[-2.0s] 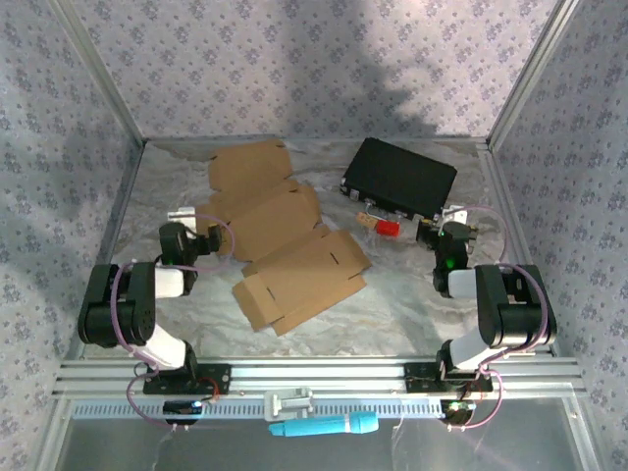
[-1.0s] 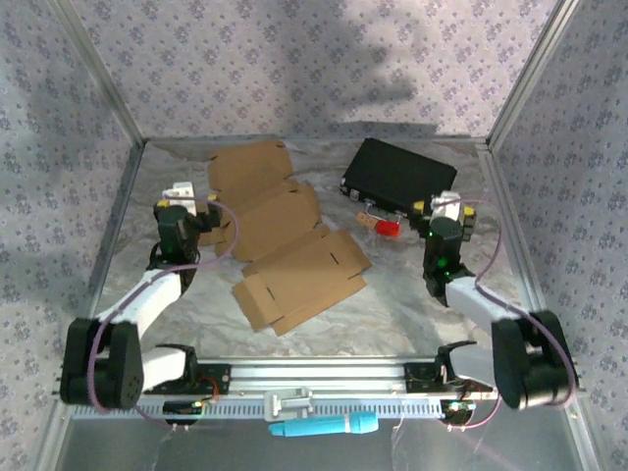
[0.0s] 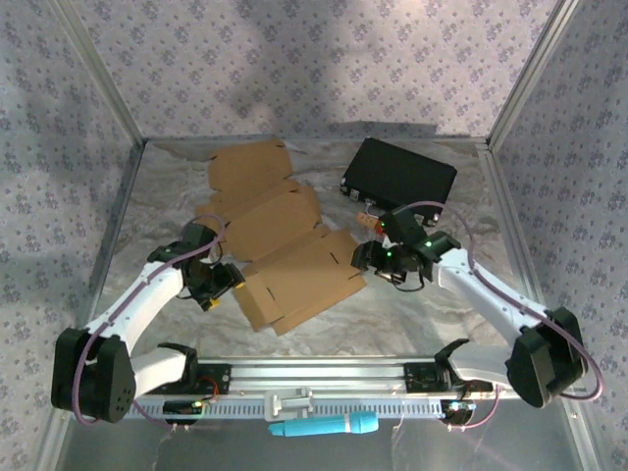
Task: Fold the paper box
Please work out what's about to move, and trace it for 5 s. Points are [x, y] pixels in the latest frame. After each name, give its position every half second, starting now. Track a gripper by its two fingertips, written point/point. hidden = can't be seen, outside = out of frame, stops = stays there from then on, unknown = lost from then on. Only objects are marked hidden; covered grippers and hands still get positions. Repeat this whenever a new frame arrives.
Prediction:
brown cardboard box blank: [289, 256] [289, 256] [289, 256] [289, 256] [289, 256] [290, 254] [287, 237] [285, 227] [283, 220] [282, 214] [283, 213]
robot's left gripper: [220, 301]/[239, 286] [224, 284]/[236, 273] [228, 288]/[242, 276] [230, 288]/[243, 274] [242, 290]/[253, 277] [246, 287]/[254, 277] [252, 270]/[252, 270] [251, 225]/[252, 225] stops
robot's right gripper: [356, 264]/[375, 273] [317, 274]/[335, 280] [282, 277]/[296, 280] [272, 289]/[284, 291] [274, 287]/[285, 290] [275, 286]/[286, 289] [287, 262]/[303, 268] [321, 241]/[334, 263] [317, 232]/[321, 249] [320, 231]/[322, 239] [324, 230]/[324, 231]

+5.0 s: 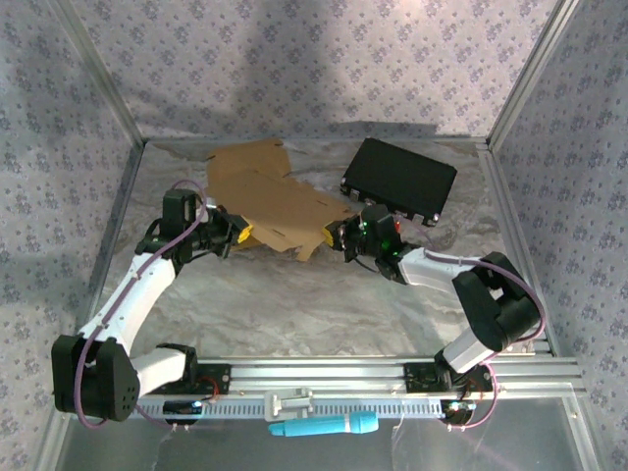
brown cardboard box blank: [283, 213] [308, 213] [333, 213] [350, 243] [356, 262] [360, 268] [364, 271] [367, 274] [371, 267] [374, 257] [378, 247]
robot's left gripper: [251, 227]/[252, 227] [228, 213]/[240, 192] [202, 190]/[218, 170] [232, 199]/[246, 183] [255, 236]/[267, 227] [264, 249]/[273, 244] [274, 259]/[284, 257] [291, 261]/[302, 263] [298, 265]/[309, 269] [291, 264]/[305, 266] [287, 273]/[294, 265]
robot's right gripper: [324, 230]/[324, 231] [313, 186]/[313, 186] [348, 167]/[348, 168] [350, 184]/[350, 184] [345, 211]/[345, 212] [350, 223]/[350, 223] [354, 226]/[354, 227] [353, 226]/[353, 227] [352, 229]/[352, 230] [360, 227]/[360, 228] [376, 200]/[376, 201]

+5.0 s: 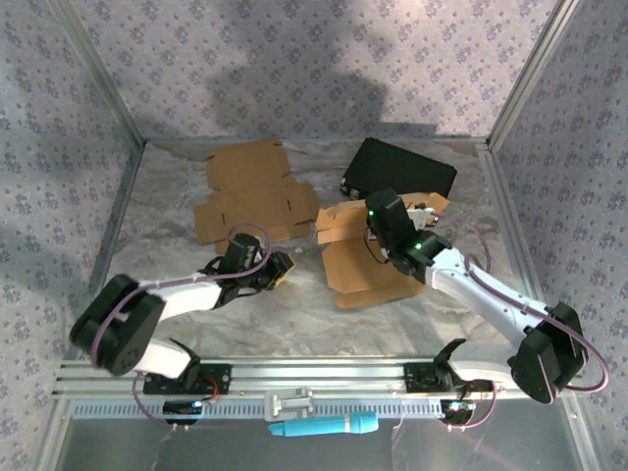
brown cardboard box blank: [378, 247] [379, 245] [380, 244] [380, 242] [379, 242] [378, 241] [377, 241] [359, 244] [337, 247] [319, 250] [322, 249]
robot's left gripper: [287, 273]/[293, 264] [307, 244]/[307, 237] [323, 231]/[323, 224] [329, 228]/[328, 221] [333, 232]/[333, 224] [327, 240]/[328, 230] [332, 239]/[332, 228] [291, 259]/[299, 244] [234, 273]/[246, 261] [223, 271]/[236, 261] [246, 259]/[260, 256]
robot's right gripper: [376, 200]/[376, 201] [386, 199]/[386, 200] [389, 194]/[389, 194] [392, 189]/[391, 189] [392, 186]/[392, 186] [390, 188]/[390, 188] [391, 187]/[391, 187] [370, 206]/[370, 206] [322, 217]/[322, 217] [298, 207]/[298, 207] [292, 207]/[292, 207]

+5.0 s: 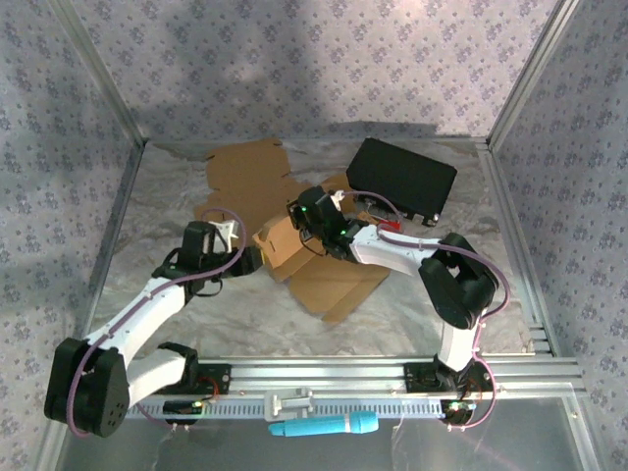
brown cardboard box blank: [322, 249] [323, 248] [324, 246] [321, 240] [317, 234] [316, 232] [319, 231] [300, 233] [295, 235] [302, 243] [324, 259]
robot's left gripper: [247, 259]/[261, 257] [255, 263]/[268, 263] [265, 262]/[277, 264] [270, 260]/[278, 262] [263, 255]/[272, 257] [263, 253]/[271, 255] [267, 254]/[275, 256] [256, 245]/[265, 247] [246, 259]/[254, 260] [243, 255]/[255, 256] [236, 242]/[252, 242]
robot's right gripper: [291, 207]/[291, 207] [289, 207]/[289, 208] [292, 211]/[292, 211] [292, 207]/[292, 207] [286, 203]/[286, 203] [288, 203]/[288, 203] [286, 203]/[286, 203] [282, 207]/[282, 207] [284, 222]/[284, 222] [287, 206]/[287, 206] [307, 213]/[307, 214]

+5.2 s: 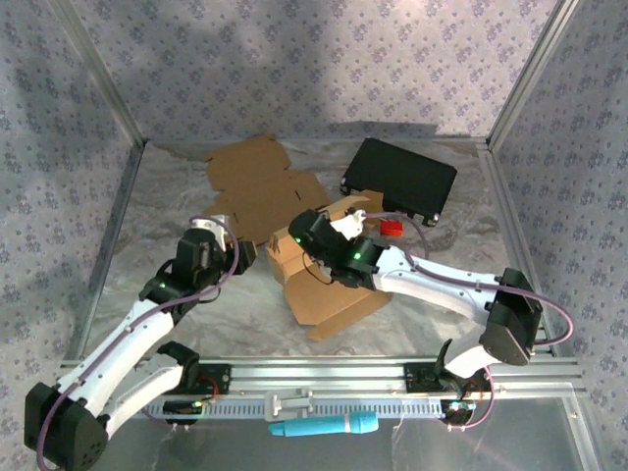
brown cardboard box blank: [331, 265] [324, 256] [323, 258] [326, 259] [327, 259] [327, 259] [327, 260] [322, 258] stops
robot's left gripper: [236, 247]/[251, 245] [241, 260]/[252, 259] [243, 257]/[255, 256] [249, 256]/[262, 257] [259, 255]/[271, 258] [264, 256]/[277, 259] [268, 256]/[282, 261] [267, 254]/[282, 257] [265, 253]/[279, 256] [266, 251]/[279, 253] [271, 250]/[275, 250]
robot's right gripper: [310, 218]/[310, 218] [306, 215]/[307, 215] [306, 217]/[306, 218] [303, 217]/[303, 217] [302, 215]/[302, 215] [300, 215]/[300, 215] stops

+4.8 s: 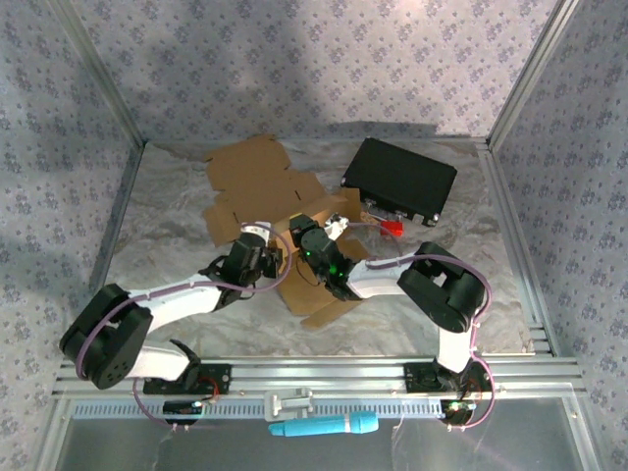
brown cardboard box blank: [318, 257] [322, 261] [321, 243] [320, 230] [322, 236] [324, 242] [325, 241] [326, 239] [326, 238] [324, 240] [323, 216]
robot's left gripper: [269, 250]/[278, 251] [271, 249]/[272, 249] [258, 217]/[258, 217] [266, 214]/[267, 214] [271, 220]/[271, 220] [271, 220]/[272, 220] [272, 217]/[273, 217] [273, 217]/[274, 217] [273, 217]/[274, 217] [274, 217]/[274, 217] [272, 193]/[272, 193]
robot's right gripper: [294, 217]/[295, 218] [296, 216]/[296, 217] [338, 165]/[346, 183] [362, 146]/[377, 158] [347, 158]/[359, 167] [338, 174]/[350, 183] [367, 177]/[380, 189] [364, 217]/[380, 227] [358, 218]/[372, 226] [340, 220]/[351, 225] [376, 159]/[388, 166]

